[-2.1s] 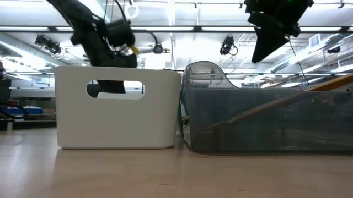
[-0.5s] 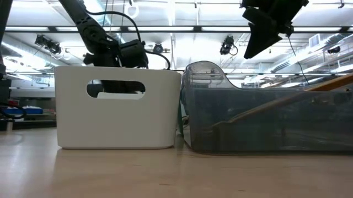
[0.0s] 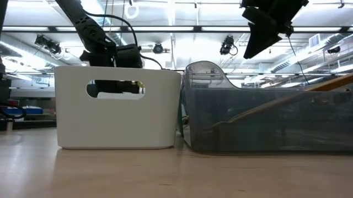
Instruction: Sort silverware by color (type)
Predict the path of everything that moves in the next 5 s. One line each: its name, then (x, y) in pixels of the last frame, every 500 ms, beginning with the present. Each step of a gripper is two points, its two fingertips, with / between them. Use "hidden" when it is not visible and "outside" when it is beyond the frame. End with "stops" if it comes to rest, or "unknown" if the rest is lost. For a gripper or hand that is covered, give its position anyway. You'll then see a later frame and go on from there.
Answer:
silver fork: hidden hidden (139, 88) (152, 82) (177, 73) (204, 67) (228, 72) hidden hidden hidden hidden
robot's left gripper: (117, 132)/(117, 132) (119, 117)/(119, 117) (140, 96)/(140, 96) (159, 75)/(159, 75) (187, 73)/(187, 73) (210, 61)/(210, 61) (234, 70)/(234, 70) (227, 87)/(227, 87) (224, 105)/(224, 105) (222, 111)/(224, 110) (213, 91)/(215, 88)
robot's right gripper: (245, 58)/(248, 58) (243, 57)/(246, 57) (243, 57)/(246, 57) (244, 58)/(247, 58) (254, 63)/(256, 63) (274, 62)/(277, 61) (280, 60)/(282, 59) (279, 59)/(281, 58) (278, 59)/(280, 58) stops

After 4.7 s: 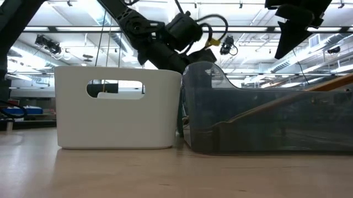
white plastic basket: (117, 107) (117, 107) (117, 107) (117, 107) (117, 107) (117, 107) (121, 96) (122, 85) (110, 101) (105, 108) (105, 108)
robot's left gripper: (221, 110)/(224, 108) (206, 86)/(209, 83) (185, 89)/(187, 87) (159, 103)/(161, 102) (136, 115)/(138, 115) (133, 126)/(136, 125) (135, 129)/(138, 129) (132, 130)/(134, 130) (135, 123)/(136, 123) (108, 108)/(107, 108) (81, 120)/(78, 120)
robot's right gripper: (277, 59)/(279, 58) (276, 58)/(278, 58) (276, 58)/(278, 58) (275, 58)/(277, 57) (273, 58)/(276, 57) (270, 57)/(272, 56) (271, 57)/(273, 57) (270, 57)/(273, 57) stops

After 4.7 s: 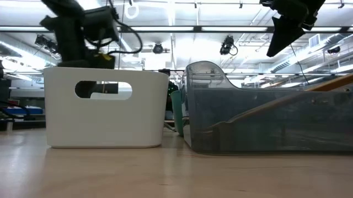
robot's left gripper: (93, 112)/(92, 112) (84, 119)/(81, 119) (85, 129)/(83, 131) (72, 129)/(71, 131) (77, 117)/(77, 119) (98, 120)/(98, 121) (101, 123)/(101, 125) (99, 128)/(99, 129) (93, 132)/(93, 132) (101, 121)/(101, 121) (125, 99)/(125, 99)

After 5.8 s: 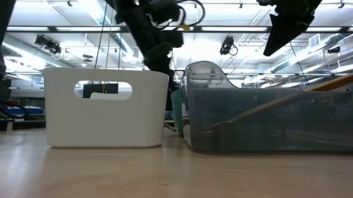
robot's left gripper: (173, 87)/(173, 87) (200, 81)/(200, 81) (218, 83)/(218, 83) (227, 88)/(227, 88) (224, 94)/(225, 94) (216, 104)/(217, 104) (212, 102)/(217, 101) (197, 86)/(198, 88) (184, 97)/(184, 96) (186, 95)/(185, 95) (189, 93)/(188, 93)
robot's right gripper: (265, 56)/(267, 56) (268, 57)/(269, 57) (270, 58)/(271, 58) (271, 57)/(272, 58) (270, 57)/(272, 58) (270, 57)/(271, 57) (270, 57)/(271, 57) (268, 56)/(269, 56) (265, 55)/(266, 55) (279, 84)/(282, 83) (299, 109)/(302, 109)

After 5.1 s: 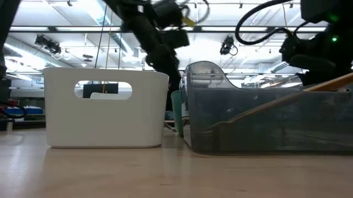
green-handled fork: hidden hidden hidden hidden hidden (281, 85) (254, 68) (209, 56) (165, 56) (143, 67) (126, 80)
robot's left gripper: (186, 88)/(185, 88) (164, 66)/(164, 66) (164, 65)/(163, 64) (159, 70)/(158, 69) (160, 69)/(160, 68) (171, 56)/(171, 55) (155, 49)/(154, 48) (134, 50)/(133, 49) (120, 51)/(118, 50) (114, 51)/(113, 49) (114, 46)/(113, 45)
robot's right gripper: (302, 112)/(306, 111) (289, 124)/(296, 125) (291, 136)/(299, 134) (307, 140)/(308, 140) (313, 129)/(313, 129) (295, 98)/(295, 98) (251, 65)/(251, 65) (198, 53)/(198, 53) (151, 53)/(151, 53) (122, 59)/(122, 60) (117, 76)/(118, 76)

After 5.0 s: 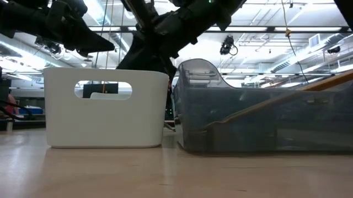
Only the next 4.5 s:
green-handled fork: (126, 80) (125, 95) (125, 95) (125, 92) hidden hidden hidden hidden hidden hidden
robot's left gripper: (114, 46)/(113, 45) (114, 46)/(113, 45) (114, 46)/(113, 45) (114, 46)/(113, 45) (114, 47)/(113, 46) (113, 48)/(113, 46) (113, 49)/(112, 47) (113, 49)/(112, 47) (111, 56)/(110, 53) (114, 49)/(113, 46)
robot's right gripper: (117, 76)/(118, 76) (119, 96)/(119, 96) (120, 97)/(121, 98) (118, 92)/(119, 93) (124, 98)/(125, 99) (122, 95)/(126, 100) (124, 72)/(128, 77) (157, 72)/(160, 74) (177, 86)/(178, 86) (185, 93)/(186, 93)

